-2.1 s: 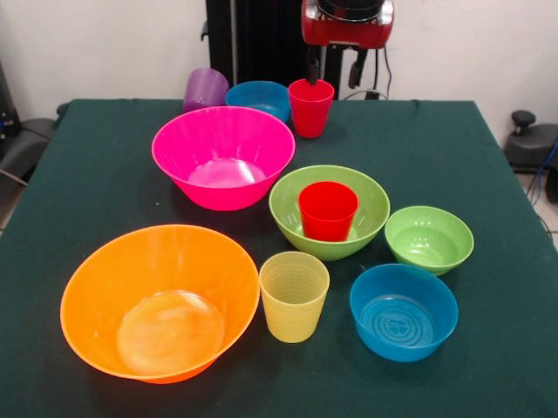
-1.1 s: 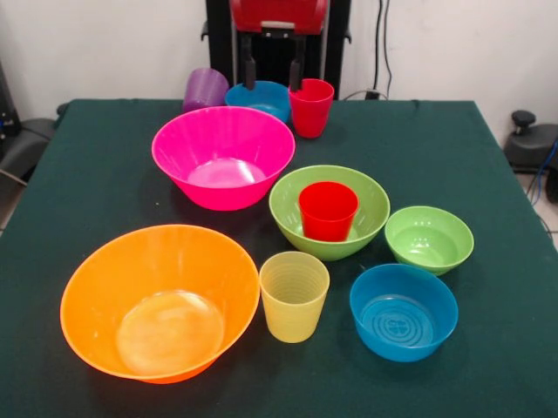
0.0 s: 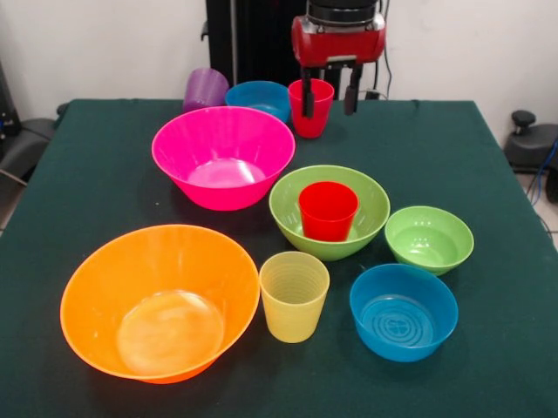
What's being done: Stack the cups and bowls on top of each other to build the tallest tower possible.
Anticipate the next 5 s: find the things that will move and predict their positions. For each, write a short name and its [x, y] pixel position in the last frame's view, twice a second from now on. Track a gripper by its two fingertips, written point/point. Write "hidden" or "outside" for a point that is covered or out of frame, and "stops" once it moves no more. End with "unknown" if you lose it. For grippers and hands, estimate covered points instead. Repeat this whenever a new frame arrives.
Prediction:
pink bowl: [223, 158] [223, 158] [223, 158] [223, 158] [223, 158] [223, 158] [222, 158] [220, 158] [217, 156] [205, 134] [186, 85]
gripper: [349, 110]/[318, 113] [339, 126]/[310, 130] [323, 140]/[294, 144] [319, 140]/[289, 143] [313, 147]/[284, 151] [304, 164]/[278, 168] [297, 171]/[271, 175] [287, 172]/[278, 173] [286, 172]/[278, 173] [273, 155]/[272, 155] [253, 103]/[253, 103]

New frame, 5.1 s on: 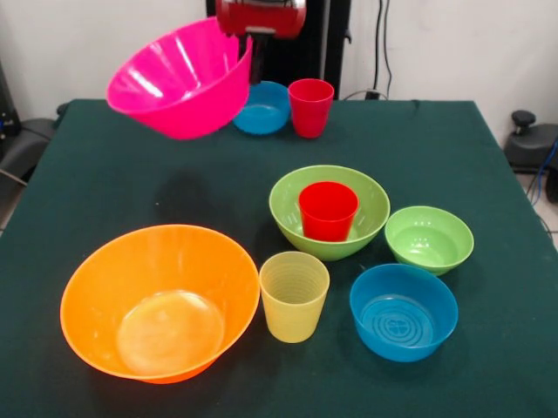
pink bowl: [184, 80] [196, 48] [240, 51] [283, 82] [310, 113] [308, 135] [291, 141] [283, 145] [302, 147] [299, 156] [298, 168]
red cup: [328, 213] [328, 213] [328, 213] [328, 213] [327, 213] [319, 213] [309, 214] [311, 213] [320, 208] [315, 209] [310, 209]
gripper: [253, 80]/[253, 80] [269, 38]/[269, 38] [316, 41]/[316, 41] [361, 68]/[361, 68] [380, 103]/[380, 103] [378, 132]/[378, 132] [354, 134]/[354, 134] [347, 134]/[347, 134] [370, 151]/[370, 151] [370, 161]/[370, 161] [355, 168]/[355, 168]

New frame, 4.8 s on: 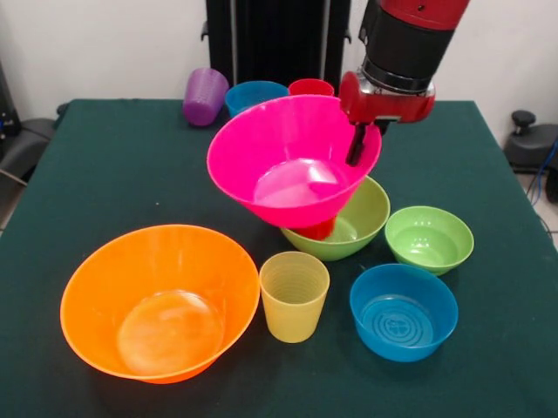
pink bowl: [294, 161] [302, 175] [320, 180] [328, 138] [323, 109] [300, 104] [286, 106] [287, 103] [290, 92] [292, 98] [292, 119]
red cup: [310, 209] [310, 210] [322, 206] [324, 202] stops
gripper: [363, 163]/[363, 163] [362, 175]/[362, 175] [378, 180]/[378, 180] [401, 146]/[401, 146] [390, 106]/[390, 106] [365, 104]/[365, 104] [347, 110]/[347, 110] [348, 112]/[348, 112] [356, 96]/[356, 96] [359, 99]/[359, 99] [359, 126]/[359, 126]

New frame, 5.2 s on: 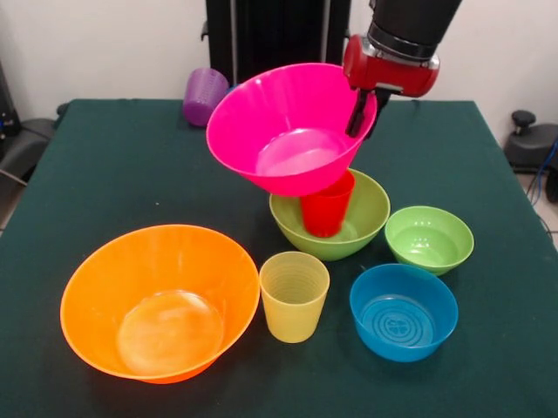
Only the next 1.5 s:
pink bowl: [292, 129] [290, 143] [290, 151] [292, 151]
gripper: [359, 134]/[359, 134] [355, 153]/[355, 153] [352, 164]/[352, 164] [354, 164]/[354, 164]

